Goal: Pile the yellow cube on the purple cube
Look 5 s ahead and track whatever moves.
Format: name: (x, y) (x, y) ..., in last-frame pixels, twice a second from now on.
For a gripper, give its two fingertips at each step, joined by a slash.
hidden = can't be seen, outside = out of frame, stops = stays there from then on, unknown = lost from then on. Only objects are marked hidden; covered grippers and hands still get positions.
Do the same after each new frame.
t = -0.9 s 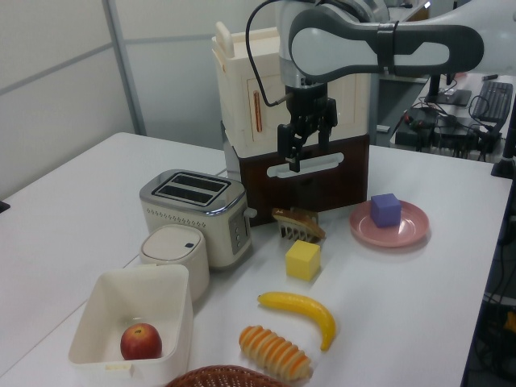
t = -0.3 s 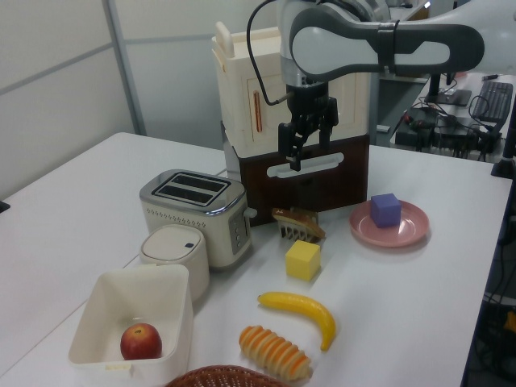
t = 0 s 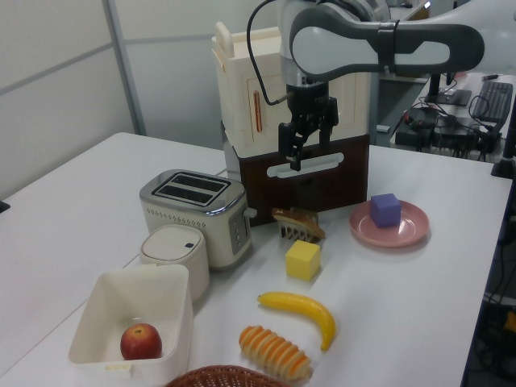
gripper: (324, 149)/(297, 168) (326, 147)/(300, 167) (341, 137)/(313, 155) (344, 137)/(317, 156) (344, 142)/(317, 161) (348, 161)/(323, 181) (338, 187)/(314, 207) (315, 232)/(295, 255) (316, 235)/(296, 258) (322, 234)/(302, 258) (320, 233)/(301, 257)

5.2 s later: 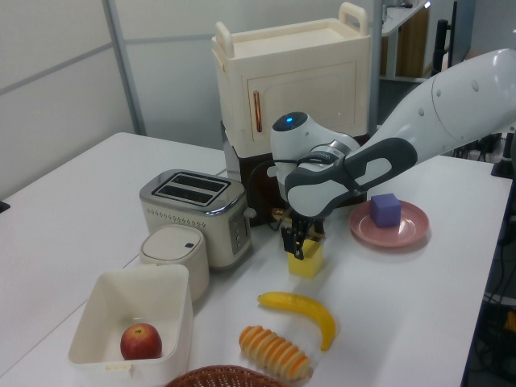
yellow cube: (306, 258) (306, 258) (307, 256) (306, 252) (307, 231) (330, 195) (362, 178) (386, 175) (391, 184) (389, 186) (389, 188)
gripper: (319, 233)/(300, 257) (316, 231)/(297, 256) (319, 241)/(302, 266) (316, 247)/(304, 264) (315, 223)/(301, 239) (331, 190)/(315, 204) (384, 167)/(365, 177) (400, 172)/(380, 182) (403, 181)/(384, 191) (401, 183)/(382, 192) (403, 182)/(380, 194)

